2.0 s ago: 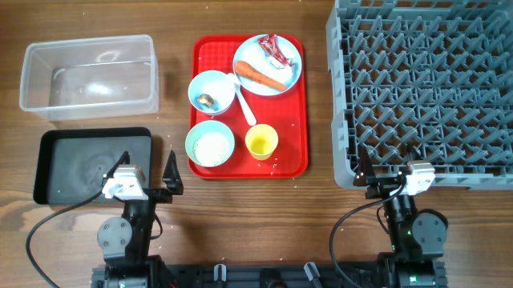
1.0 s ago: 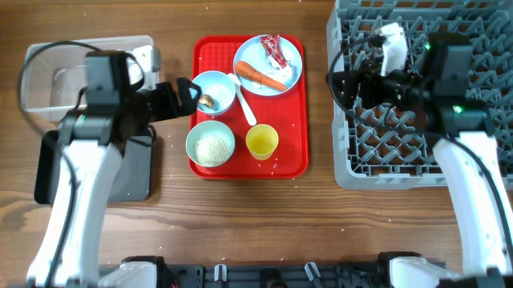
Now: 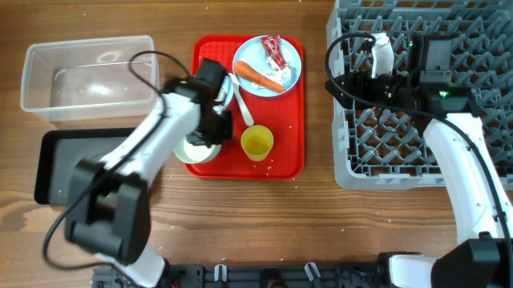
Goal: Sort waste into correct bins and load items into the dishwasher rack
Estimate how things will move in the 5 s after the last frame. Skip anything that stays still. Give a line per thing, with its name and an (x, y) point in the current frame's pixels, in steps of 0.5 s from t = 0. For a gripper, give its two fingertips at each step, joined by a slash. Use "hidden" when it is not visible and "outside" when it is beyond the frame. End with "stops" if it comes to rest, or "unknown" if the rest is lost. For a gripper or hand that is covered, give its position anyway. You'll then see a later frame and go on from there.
green bowl: (198, 140) (159, 138) (121, 137) (132, 137) (177, 138) (212, 139) stops
light blue bowl: (210, 92) (210, 92) (210, 92) (210, 92) (210, 92) (206, 91) (186, 87) (144, 138) (103, 142) (115, 130) (195, 100)
white rice: (198, 147) (164, 157) (131, 167) (117, 170) stops
brown food scrap: hidden hidden (204, 99) hidden hidden hidden hidden (127, 162) hidden (85, 174) hidden
robot's left gripper: (222, 141)/(222, 141) (126, 136)/(126, 136) (109, 130)/(109, 130) (121, 127)/(121, 127) (222, 141)/(243, 147) (218, 88)/(242, 98) (230, 103)/(230, 103) (155, 137)/(155, 137) (98, 133)/(98, 133) (115, 125)/(115, 125) (226, 94)/(226, 94)
robot's right gripper: (327, 85)/(347, 80) (328, 81)/(348, 77) (328, 81)/(347, 77) (329, 82)/(349, 79) (329, 83)/(349, 80) (330, 84)/(350, 81) (331, 84)/(352, 81) (331, 85)/(352, 82) (333, 94)/(354, 92) stops

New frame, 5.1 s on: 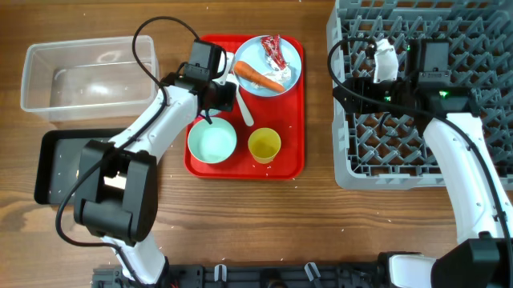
orange carrot: (259, 77) (258, 77) (257, 75) (252, 72) (249, 69) (244, 60) (195, 98) (115, 160) (114, 166) stops
crumpled white tissue: (275, 74) (274, 74) (273, 74) (266, 75) (262, 75) (239, 73) (239, 72) (239, 71) (239, 71) hidden hidden
robot's left gripper: (224, 95)/(228, 96) (245, 36)/(272, 35) (251, 69)/(267, 64) (237, 72)/(257, 62) (243, 68)/(246, 66) (236, 48)/(241, 46) (234, 56)/(237, 55) (86, 159)/(89, 155) (95, 177)/(110, 147) (214, 38)/(247, 38) (238, 70)/(238, 70)

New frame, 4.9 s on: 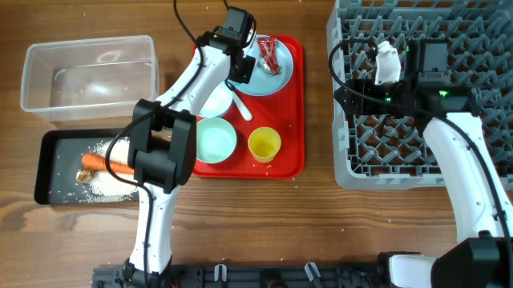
yellow cup: (265, 145) (265, 145) (265, 145) (265, 145) (265, 145) (265, 145) (265, 145) (265, 145) (265, 145) (272, 131) (265, 46)
red wrapper: (269, 55) (269, 55) (269, 57) (271, 63) (273, 70) (272, 69) (231, 67) (118, 76) (126, 97) stops
robot's left gripper: (235, 70)/(241, 72) (127, 44)/(127, 44) (173, 8)/(213, 2) (260, 65)/(272, 65) (254, 37)/(254, 37) (266, 69)/(286, 77) (253, 51)/(253, 51) (101, 93)/(122, 82) (238, 101)/(273, 110) (259, 140)/(259, 140) (252, 47)/(252, 47)
robot's right gripper: (336, 94)/(363, 93) (336, 94)/(363, 93) (336, 94)/(363, 93) (336, 95)/(363, 94) (336, 95)/(363, 94) (336, 95)/(363, 94) (336, 95)/(363, 95) (336, 94)/(363, 93) (333, 90)/(360, 87) (333, 92)/(360, 89) (302, 67)/(314, 47)

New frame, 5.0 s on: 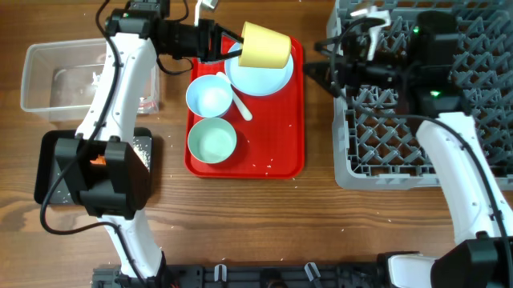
yellow cup: (265, 46) (285, 52) (283, 36) (248, 70) (247, 69) (246, 66) (272, 61) (269, 66) (272, 97) (265, 122) (256, 132)
robot's left gripper: (252, 47)/(252, 47) (277, 56)/(277, 56) (258, 70)/(267, 70) (242, 62)/(264, 67) (227, 39)/(253, 46) (230, 53)/(246, 58) (274, 79)/(274, 79) (266, 64)/(266, 64) (241, 45)/(241, 45) (277, 90)/(306, 108) (248, 107)/(273, 133)
robot's right gripper: (302, 67)/(314, 47) (271, 69)/(274, 49) (308, 55)/(314, 48) (308, 66)/(322, 61) (310, 68)/(325, 64) (311, 67)/(326, 64) (311, 68)/(327, 65) (311, 68)/(327, 65) (298, 77)/(309, 67) (368, 42)/(378, 41) (370, 48)/(380, 49)

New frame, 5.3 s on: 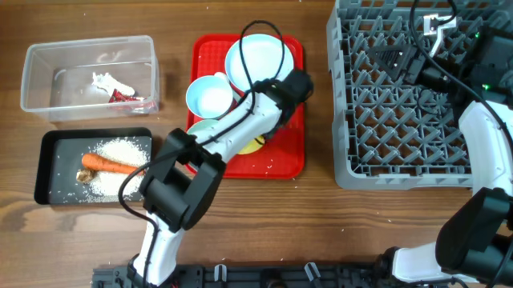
yellow cup: (250, 138) (252, 120) (262, 114) (257, 95) (248, 74) (276, 64) (346, 63) (397, 98) (389, 140) (386, 157) hidden
white plastic spoon: (232, 92) (230, 90) (226, 86) stops
robot's left gripper: (241, 108)/(260, 124) (239, 128)/(261, 151) (245, 107)/(245, 107) (223, 57)/(223, 57) (241, 72)/(241, 72) (246, 73)/(247, 76) (230, 80)/(237, 79) (187, 85)/(199, 83) (179, 88)/(199, 85) (193, 64)/(217, 64) (154, 79)/(190, 74)
robot's right gripper: (369, 51)/(379, 53) (369, 52)/(378, 54) (369, 52)/(378, 55) (328, 62)/(335, 56) (251, 89)/(252, 66) (251, 87)/(251, 69) (368, 48)/(370, 43) (397, 123)/(420, 131) (382, 144)/(422, 156) (296, 41)/(333, 37) (272, 68)/(292, 72)

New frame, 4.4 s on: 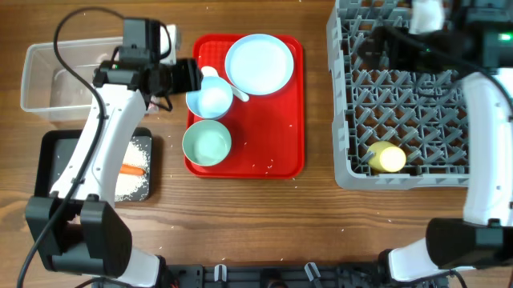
light blue bowl: (209, 98) (209, 98) (209, 98) (209, 98) (209, 98) (209, 98) (209, 98) (209, 98) hidden hidden (410, 18)
light blue plate: (259, 64) (257, 64) (254, 65) (276, 48) (375, 18) (465, 33) (450, 43) stops
robot's left gripper: (178, 83)/(201, 80) (163, 78)/(196, 74) (153, 84)/(191, 79) (152, 84)/(191, 79) (152, 84)/(191, 79) (152, 84)/(191, 79) (152, 84)/(191, 79) (123, 93)/(162, 80) (112, 97)/(149, 80) stops
robot's right gripper: (360, 50)/(401, 54) (266, 64)/(290, 67) (282, 75)/(283, 75) (293, 67)/(293, 67) outside (511, 16)/(511, 16) (418, 17)/(458, 10) (219, 93)/(237, 92) (238, 85)/(239, 85) outside outside

